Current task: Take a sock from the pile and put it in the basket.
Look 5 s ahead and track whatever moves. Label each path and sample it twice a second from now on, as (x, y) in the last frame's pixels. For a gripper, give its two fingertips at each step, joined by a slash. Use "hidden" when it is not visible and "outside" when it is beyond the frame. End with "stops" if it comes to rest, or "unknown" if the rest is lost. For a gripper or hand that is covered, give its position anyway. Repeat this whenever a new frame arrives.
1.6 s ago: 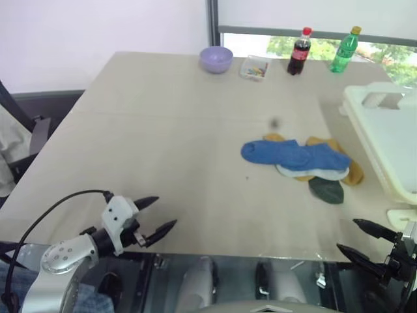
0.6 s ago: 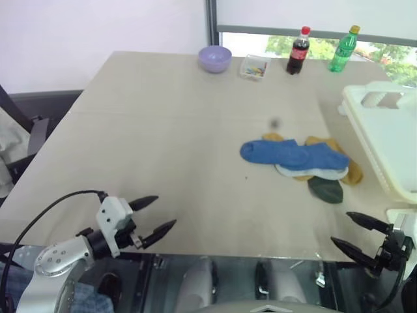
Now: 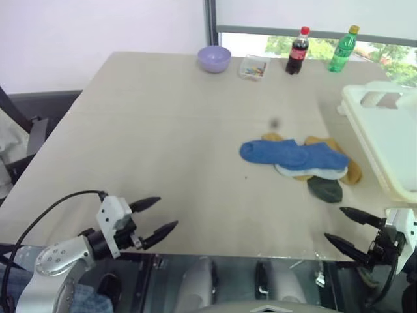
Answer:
blue sock: (274, 152) (273, 152) (273, 152) (272, 152) (260, 165) (249, 181) (243, 199) (233, 186) (208, 200) (205, 205) (206, 205)
left gripper: (161, 198)/(179, 221) (159, 189)/(175, 214) (157, 180)/(171, 207) (156, 172)/(169, 201) (158, 173)/(170, 202) (160, 174)/(171, 204) (162, 174)/(172, 204) (166, 172)/(175, 203) (166, 174)/(174, 204) (167, 173)/(176, 203) (171, 170)/(180, 200)
right gripper: (339, 208)/(324, 233) (321, 191)/(310, 209) (303, 174)/(297, 184) (291, 160)/(289, 162) (273, 176)/(271, 179) (261, 194)/(259, 197) (268, 207)/(266, 211) (255, 195)/(253, 198) (234, 200)/(233, 204) (267, 184)/(257, 196) (308, 158)/(291, 172)

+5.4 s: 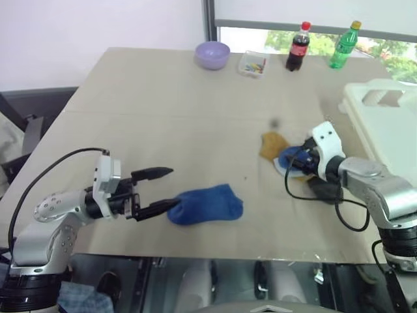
blue sock: (313, 157) (313, 158) (313, 158) (312, 157) (310, 157) (269, 154) (205, 156) (202, 157) (200, 157) stops
left gripper: (174, 170)/(182, 200) (173, 172)/(180, 202) (173, 170)/(181, 200) (173, 170)/(181, 200) (173, 170)/(181, 199) (174, 169)/(182, 198) (172, 165)/(182, 194) (167, 159)/(180, 184) (163, 160)/(178, 180) (159, 160)/(177, 176) (162, 161)/(177, 172)
right gripper: (298, 149)/(286, 158) (294, 153)/(290, 157) (294, 153)/(290, 157) (298, 154)/(293, 159) (293, 154)/(289, 158) (256, 149)/(252, 153) (202, 146)/(196, 151) (236, 134)/(222, 140) (232, 141)/(222, 146) (227, 149)/(223, 152) (225, 153)/(223, 156)

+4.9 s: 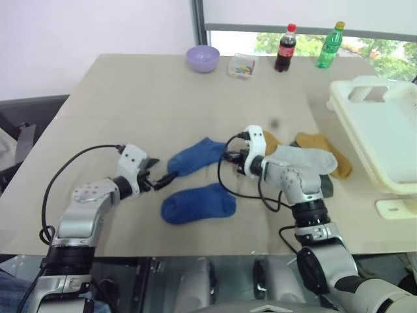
blue sock: (198, 156) (200, 155) (201, 171) (199, 199) (199, 202) (200, 198) (202, 198) (204, 200) (205, 199) stops
left gripper: (160, 160)/(178, 173) (171, 164)/(175, 168) (179, 173)/(181, 176) (169, 200)/(171, 202) (171, 201)/(173, 204) (172, 198)/(175, 201) (173, 200)/(175, 204) (173, 205)/(175, 208) (177, 203)/(179, 207) (177, 205)/(179, 208) (171, 196)/(180, 214)
right gripper: (225, 153)/(223, 156) (227, 153)/(225, 155) (225, 166)/(223, 169) (229, 203)/(226, 206) (227, 204)/(225, 207) (227, 200)/(224, 204) (230, 201)/(227, 205) (259, 175)/(241, 189) (211, 169)/(204, 198) (209, 188)/(207, 204) (212, 189)/(210, 205)

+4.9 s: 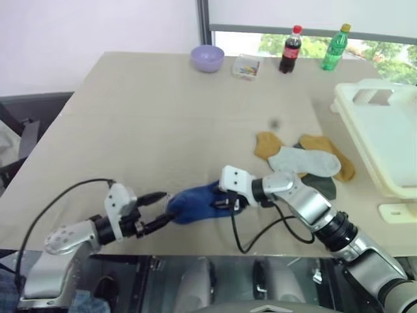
blue sock: (205, 204) (210, 202) (215, 201) (219, 198) (227, 194) (236, 188) (238, 189) (243, 189) (246, 189) (246, 189) (250, 182)
blue sock: (207, 202) (210, 199) (214, 197) (218, 195) (226, 190) (235, 185) (237, 185) (242, 187) (245, 187) (245, 187) (249, 180)
left gripper: (167, 194)/(177, 215) (185, 204)/(190, 214) (200, 202)/(203, 205) (207, 186)/(210, 189) (216, 174)/(218, 177) (226, 168)/(228, 172) (228, 166)/(230, 170) (240, 171)/(242, 174) (247, 172)/(249, 175) (246, 172)/(248, 175) (243, 171)/(247, 179)
right gripper: (212, 189)/(210, 205) (212, 190)/(209, 205) (211, 191)/(209, 205) (213, 190)/(211, 204) (222, 187)/(220, 201) (235, 178)/(228, 198) (241, 167)/(227, 196) (257, 158)/(241, 187) (260, 153)/(246, 180) (268, 161)/(251, 180) (274, 164)/(258, 177)

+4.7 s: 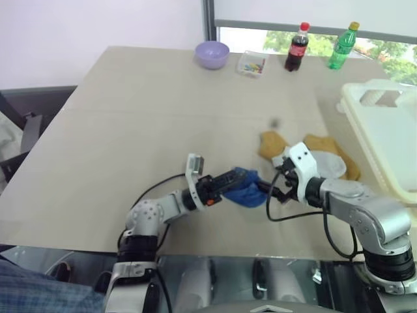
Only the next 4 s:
blue sock: (246, 189) (252, 177) (259, 164) (264, 161) (344, 142) (372, 144) (391, 150) (409, 157) (407, 157)
blue sock: (245, 187) (252, 175) (259, 162) (264, 160) (344, 140) (372, 143) (391, 150) (409, 156) (407, 156)
left gripper: (244, 172)/(246, 175) (242, 170)/(247, 182) (240, 168)/(249, 188) (243, 162)/(255, 189) (266, 147)/(279, 175) (268, 145)/(281, 174) (266, 146)/(279, 175) (263, 146)/(276, 175) (210, 166)/(227, 187)
right gripper: (274, 167)/(255, 183) (273, 163)/(260, 173) (272, 158)/(265, 164) (272, 162)/(269, 164) (352, 142)/(349, 145) (379, 131)/(378, 150) (396, 123)/(397, 161) (412, 114)/(415, 171) (319, 185)/(302, 198)

